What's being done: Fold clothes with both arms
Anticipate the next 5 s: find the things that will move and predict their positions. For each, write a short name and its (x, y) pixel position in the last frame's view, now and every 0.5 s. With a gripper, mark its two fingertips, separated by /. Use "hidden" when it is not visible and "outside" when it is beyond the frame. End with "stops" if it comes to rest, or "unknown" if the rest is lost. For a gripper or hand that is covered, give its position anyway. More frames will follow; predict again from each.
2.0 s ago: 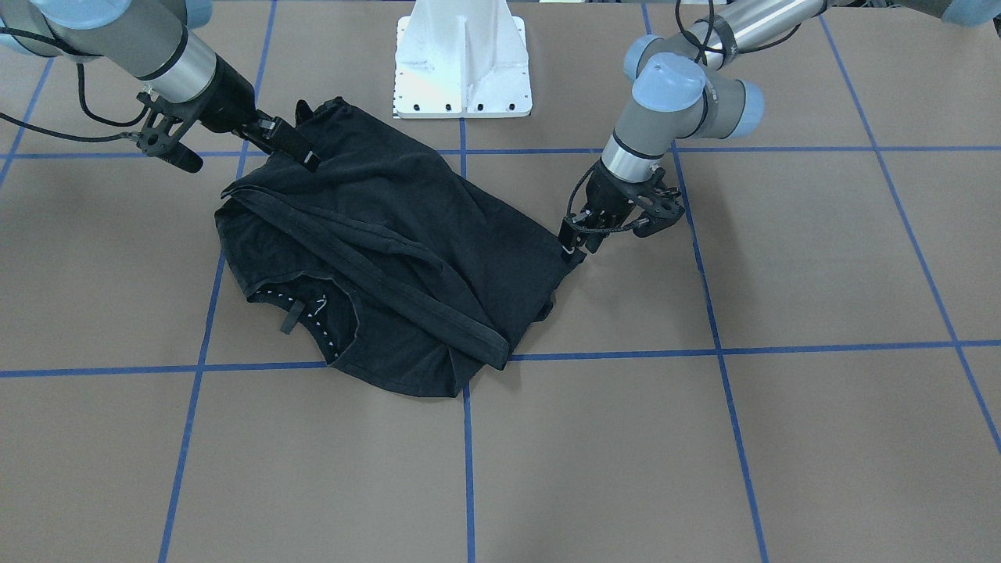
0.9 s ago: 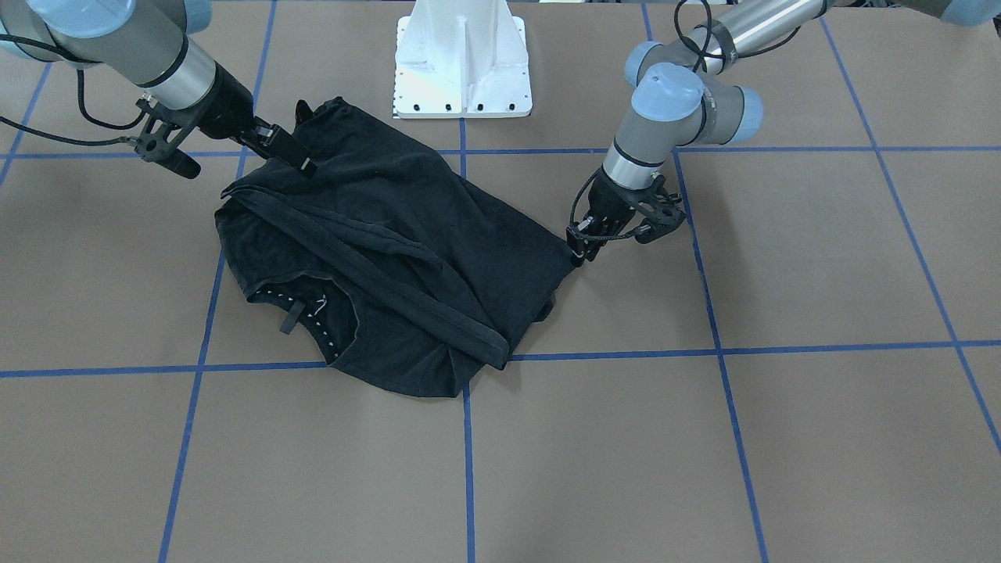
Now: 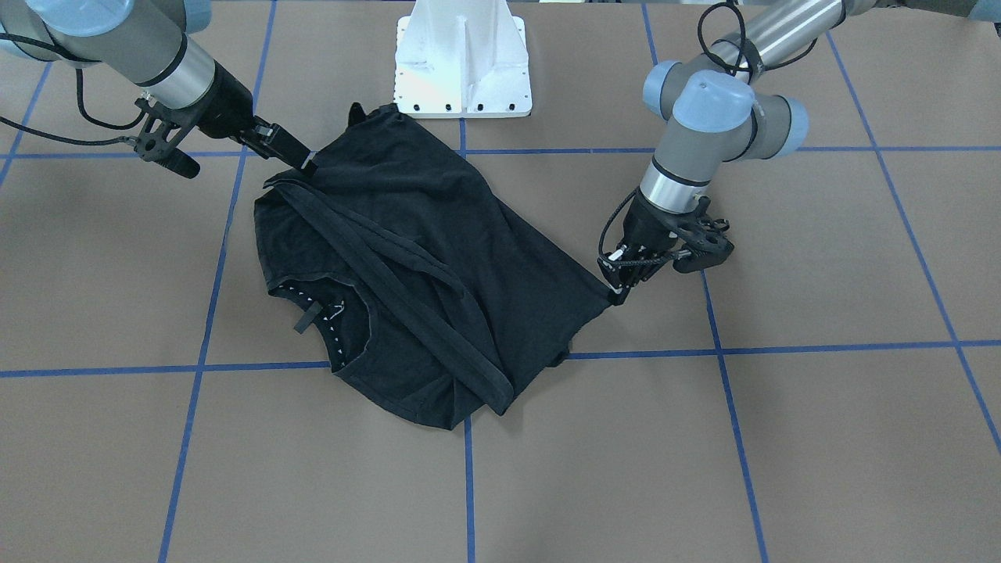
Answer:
black t-shirt: (422, 269) (442, 314) (457, 348) (459, 353) stops
robot's left gripper: (614, 305)/(613, 305) (622, 436)/(621, 436) (598, 510)/(598, 511) (594, 516)/(579, 521) (641, 439)/(590, 446) (682, 382)/(630, 381) (708, 347)/(658, 344) stops
robot's right gripper: (313, 173)/(273, 156) (314, 173)/(274, 156) (316, 175)/(276, 159) (337, 188)/(296, 174) (389, 197)/(345, 187) (430, 201)/(379, 206) (433, 209)/(405, 220) (439, 210)/(418, 221) (441, 209)/(425, 218) stops

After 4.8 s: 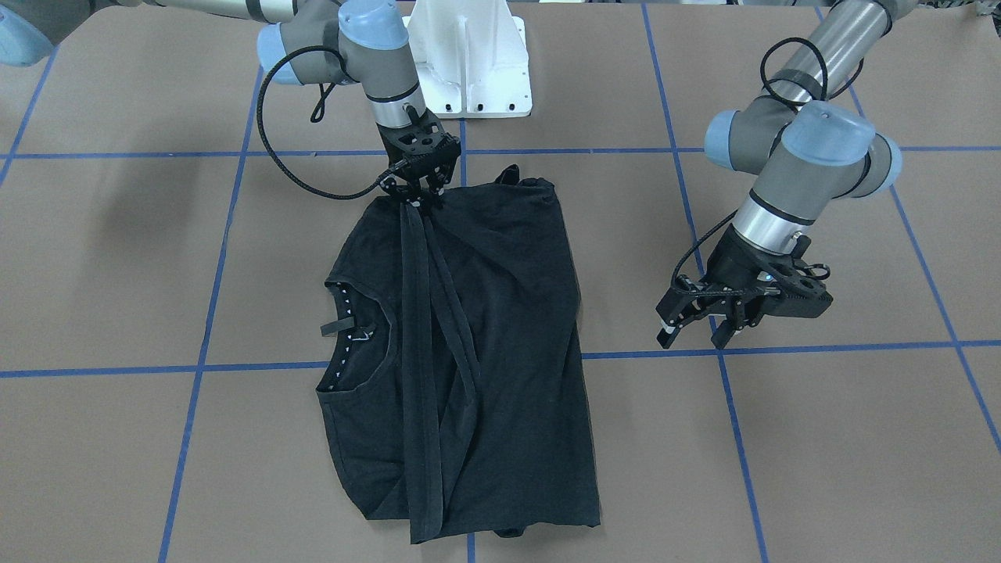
robot's right gripper: (438, 208)/(426, 215) (435, 210)/(424, 216) (428, 214)/(417, 219) (416, 216)/(412, 218) (406, 214)/(406, 214) (402, 208)/(402, 208) (414, 199)/(399, 207) (413, 198)/(403, 203) (409, 199)/(408, 199) (401, 194)/(401, 194) (352, 189)/(352, 189)

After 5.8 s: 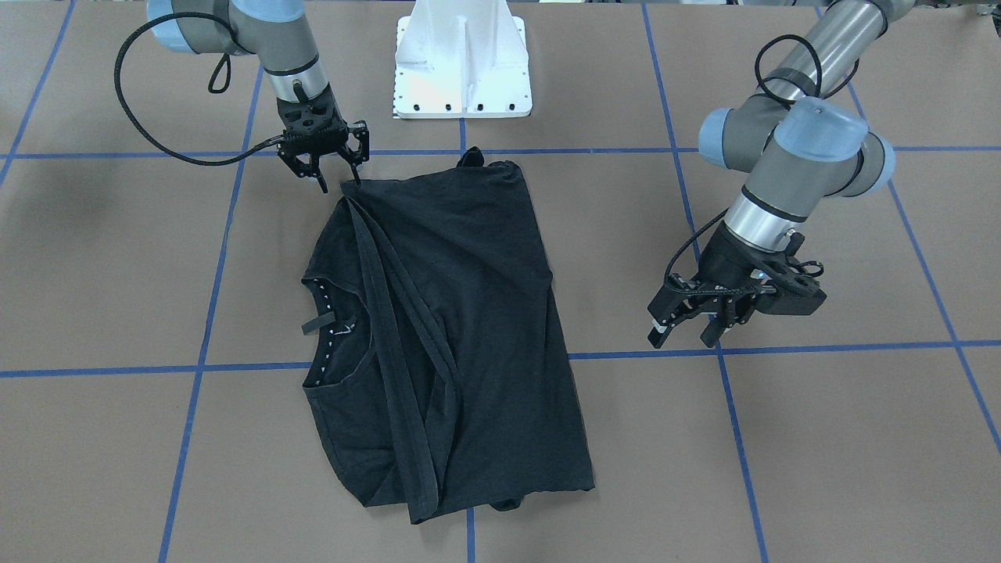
black t-shirt: (446, 339) (446, 339) (446, 339) (446, 339) (446, 339) (446, 339) (446, 339) (446, 339) (446, 339) (441, 334) (433, 324)
robot's left gripper: (703, 345)/(655, 345) (703, 345)/(654, 345) (703, 344)/(654, 345) (703, 344)/(654, 344) (701, 343)/(654, 344) (701, 343)/(653, 344) (701, 343)/(653, 344) (701, 343)/(653, 344) (700, 343)/(653, 344) (668, 310)/(627, 313) (596, 219)/(572, 226)
robot's right gripper: (355, 185)/(331, 191) (360, 188)/(334, 187) (362, 194)/(338, 192) (367, 205)/(342, 202) (365, 210)/(338, 207) (364, 211)/(336, 207) (363, 213)/(334, 209) (361, 214)/(338, 211) (352, 211)/(349, 211) (348, 198)/(346, 197) (349, 182)/(346, 181)

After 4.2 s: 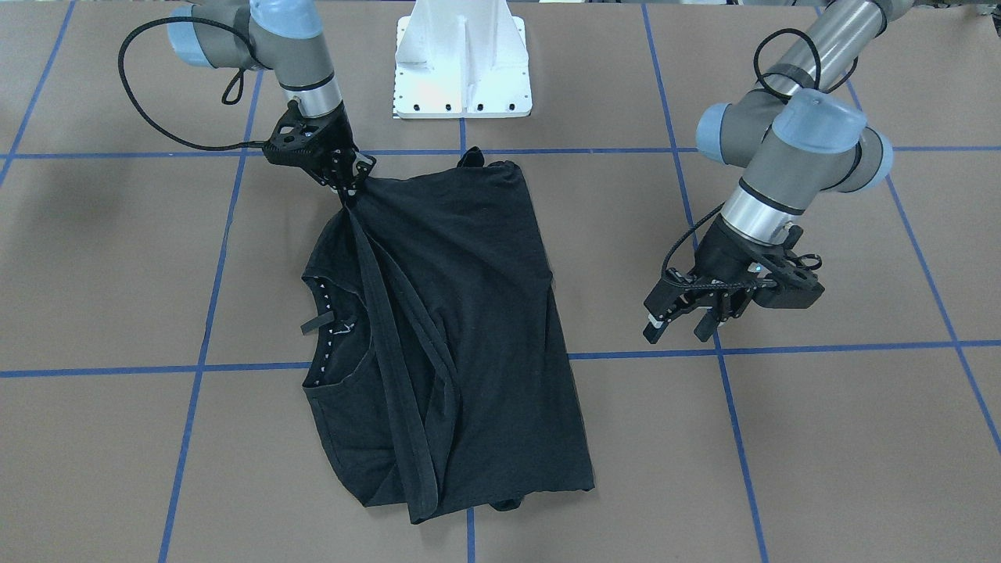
black t-shirt: (446, 339) (438, 329) (432, 322) stops
robot's left gripper: (695, 338)/(649, 340) (639, 272)/(605, 277) (575, 198)/(555, 207) (551, 174)/(533, 189) (534, 160)/(517, 175) (525, 153)/(508, 168) (524, 154)/(507, 169) (521, 155)/(506, 169) (515, 156)/(502, 169) (505, 163)/(505, 164) (503, 149)/(502, 149)
robot's right gripper: (352, 206)/(349, 205) (348, 192)/(346, 191) (351, 175)/(349, 174) stops

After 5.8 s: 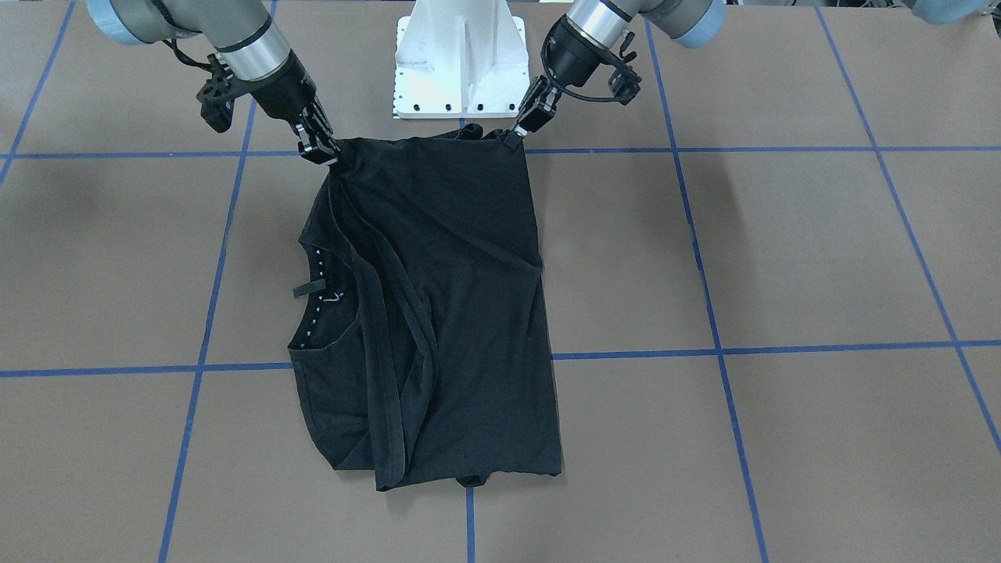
black t-shirt: (429, 310) (429, 333) (429, 356) (430, 374) (431, 383) (427, 391) stops
robot's left gripper: (507, 148)/(507, 149) (525, 193)/(525, 193) (538, 253)/(538, 254) (553, 298)/(553, 299) (565, 357)/(565, 358) (572, 421)/(570, 427) (601, 434)/(592, 473) (626, 415)/(610, 451) (710, 357)/(672, 370) (845, 310)/(788, 299) (984, 283)/(916, 263)
robot's right gripper: (343, 173)/(343, 171) (338, 219)/(339, 217) (325, 280)/(326, 277) (323, 351)/(323, 348) (330, 403)/(330, 399) (330, 453)/(332, 445) (309, 514)/(317, 457) (261, 520)/(260, 455) (143, 473)/(120, 422) (43, 370)/outside outside

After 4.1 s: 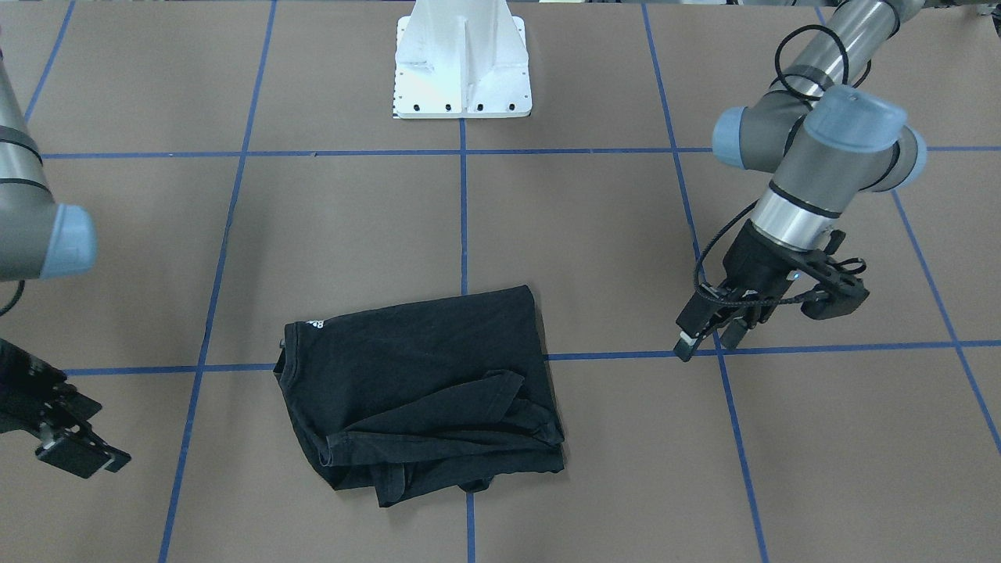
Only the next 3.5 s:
robot's left gripper: (723, 349)/(681, 359) (869, 307)/(809, 294) (997, 277)/(929, 257) outside/(977, 209) outside outside stops
robot's right gripper: (126, 462)/(100, 415) (31, 358)/outside outside outside outside stops

